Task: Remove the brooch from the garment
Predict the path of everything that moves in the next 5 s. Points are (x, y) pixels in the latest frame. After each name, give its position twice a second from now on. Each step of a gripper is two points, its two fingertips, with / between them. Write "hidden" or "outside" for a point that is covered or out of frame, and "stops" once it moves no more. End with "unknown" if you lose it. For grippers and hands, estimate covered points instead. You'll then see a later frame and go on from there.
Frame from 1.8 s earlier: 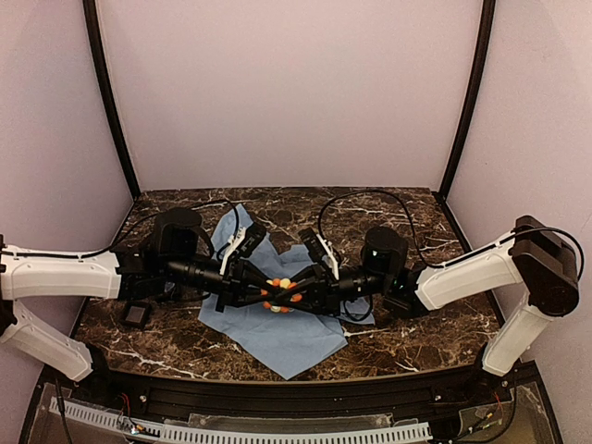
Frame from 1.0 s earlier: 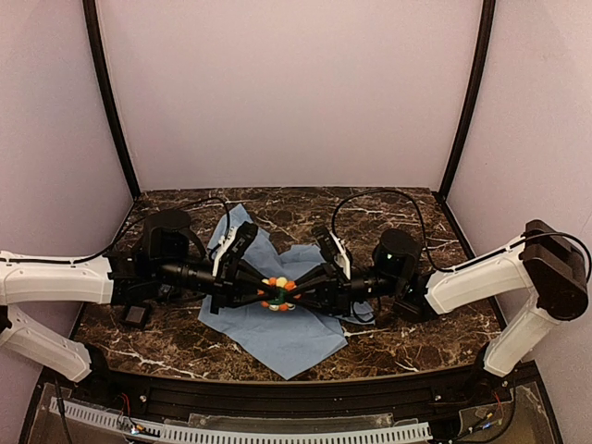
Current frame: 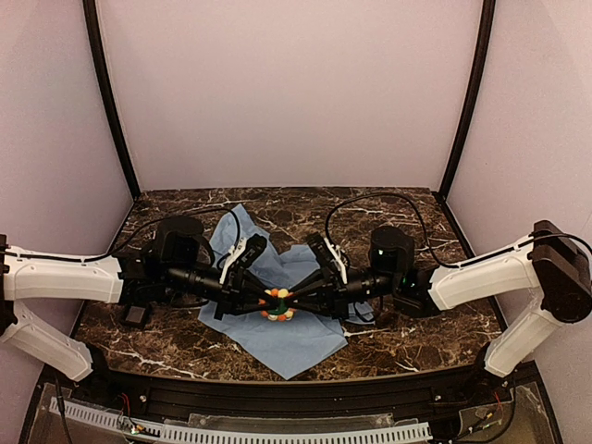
left gripper: (273, 306)/(277, 302) (267, 307)/(278, 288) (269, 308)/(273, 292) (270, 306)/(274, 301) stops

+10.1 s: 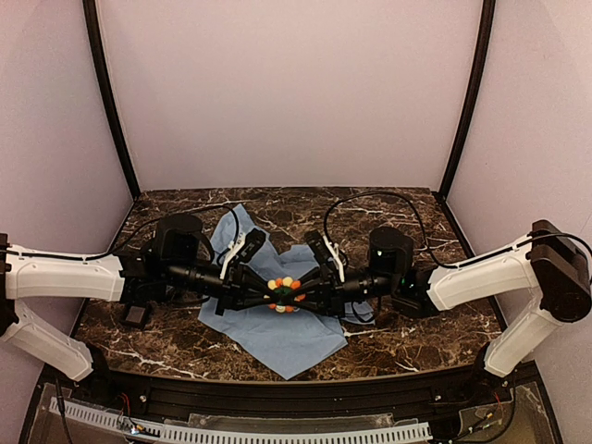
orange and yellow flower brooch: (285, 294) (285, 293) (285, 292) (285, 291) (285, 292) (284, 292) (284, 293) (284, 297) (283, 303) (282, 310) (283, 314)
left gripper: (276, 300)/(278, 295) (276, 299)/(278, 294) (276, 298)/(278, 293) (276, 298)/(278, 293) (275, 298)/(278, 294) (275, 299)/(277, 294) (274, 300)/(277, 295) (273, 303)/(276, 299) (273, 309)/(276, 305) (272, 314)/(275, 311) (272, 318)/(275, 314)
right gripper: (283, 301)/(288, 290) (285, 299)/(288, 290) (287, 297)/(291, 290) (290, 296)/(293, 290) (291, 299)/(294, 288) (293, 304)/(295, 285) (294, 308)/(296, 283) (296, 311)/(295, 285) (297, 312)/(293, 289) (298, 314)/(292, 293) (295, 312)/(294, 301)

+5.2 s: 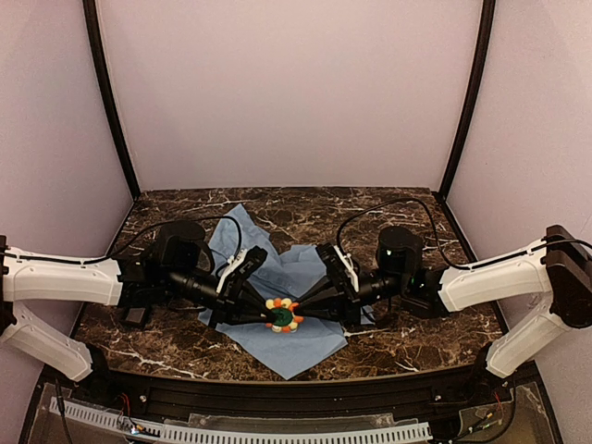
orange and yellow flower brooch: (283, 314) (280, 313) (279, 311) (278, 309) (278, 309) (278, 308) (278, 307) (278, 304) (277, 302) stops
left gripper: (272, 319)/(275, 315) (273, 326)/(272, 300) (272, 317)/(275, 306) (271, 313)/(276, 308) (271, 312)/(275, 307) (270, 310)/(274, 305) (270, 308)/(274, 302) (270, 306)/(274, 300) (270, 303)/(274, 298) stops
right gripper: (293, 311)/(295, 304) (291, 308)/(293, 303) (288, 307)/(290, 301) (287, 305)/(289, 300) (288, 305)/(289, 298) (290, 306)/(288, 295) (290, 301)/(289, 280) (286, 296)/(288, 276) (283, 293)/(286, 272) stops

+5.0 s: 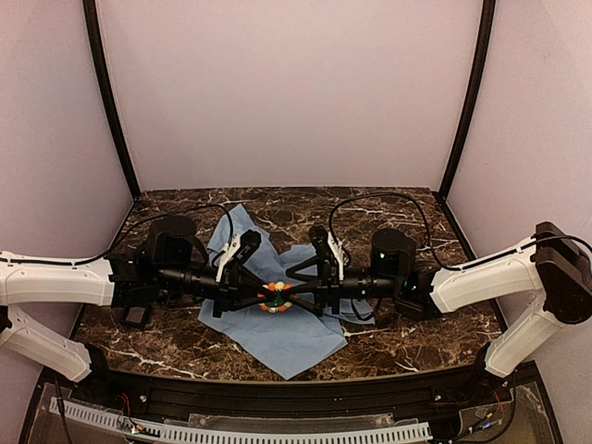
right gripper: (280, 292)/(285, 272) (278, 292)/(284, 271) (277, 292)/(282, 270) (276, 293)/(281, 271) (275, 294)/(280, 273) (277, 293)/(281, 273) (278, 291)/(282, 271) (278, 289)/(282, 270) (278, 290)/(281, 272) (281, 297)/(285, 272) (280, 308)/(286, 278)

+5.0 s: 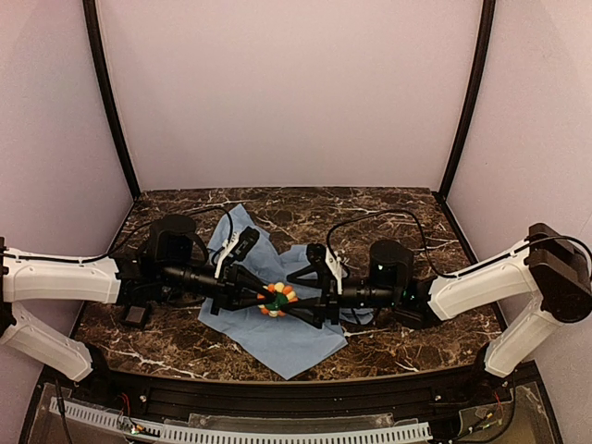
right gripper: (280, 308)/(286, 277) (279, 311)/(285, 280) (278, 314)/(284, 281) (277, 315)/(283, 281) (276, 317)/(281, 281) (274, 314)/(279, 281) (272, 311)/(276, 280) (272, 307)/(274, 281) (272, 304)/(271, 281) (273, 304)/(275, 282) (275, 304)/(279, 284)

